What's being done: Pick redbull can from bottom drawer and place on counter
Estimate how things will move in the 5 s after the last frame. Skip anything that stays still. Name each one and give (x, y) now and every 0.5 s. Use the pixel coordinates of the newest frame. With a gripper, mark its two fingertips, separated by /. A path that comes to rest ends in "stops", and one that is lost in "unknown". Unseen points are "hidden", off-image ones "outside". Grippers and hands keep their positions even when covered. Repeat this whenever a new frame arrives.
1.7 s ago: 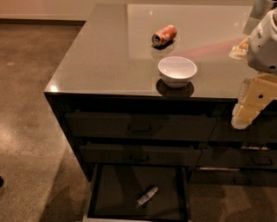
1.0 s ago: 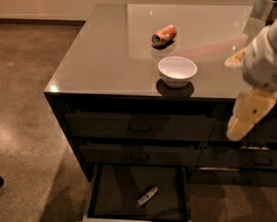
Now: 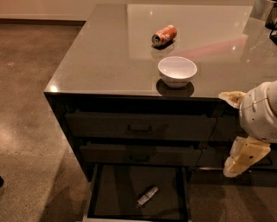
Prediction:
robot gripper: (219, 95)/(227, 175) (190, 112)/(206, 178) (175, 131)/(196, 188) (167, 146)/(191, 196) (159, 157)/(185, 199) (154, 170)/(181, 206) (148, 173)/(176, 206) (142, 174)/(168, 204) (134, 182)/(162, 206) (129, 188)/(157, 208) (126, 189)/(153, 209)

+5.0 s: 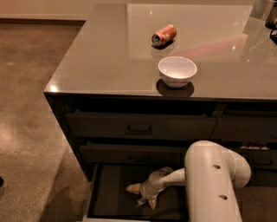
silver and blue Red Bull can: (148, 196) (145, 194) (141, 190) (141, 190) (140, 188) (141, 187) (152, 190) (164, 196) (166, 186) (166, 167) (164, 143)
robot gripper: (126, 189)/(153, 209) (127, 185)/(149, 202) (131, 184)/(145, 195) (135, 186)/(145, 194) (136, 184)/(143, 192) (139, 182)/(143, 190) (150, 186)/(154, 195) (163, 190)/(166, 199) (166, 182)/(170, 190) (164, 165)/(170, 173) (161, 141)/(167, 149)

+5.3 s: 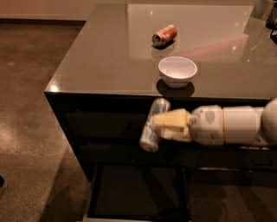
silver and blue Red Bull can: (155, 125) (130, 95) (114, 78) (107, 77) (107, 74) (107, 69) (109, 60) (108, 60) (109, 63) (109, 67) (106, 74)
robot gripper: (150, 122)/(158, 131) (122, 90)/(133, 103) (103, 74)/(119, 85) (96, 73)/(112, 84) (96, 70)/(113, 82) (97, 65)/(113, 77) (98, 57)/(114, 67) (98, 56)/(114, 67) (99, 59)/(116, 70) (98, 60)/(119, 73) (90, 56)/(125, 77)

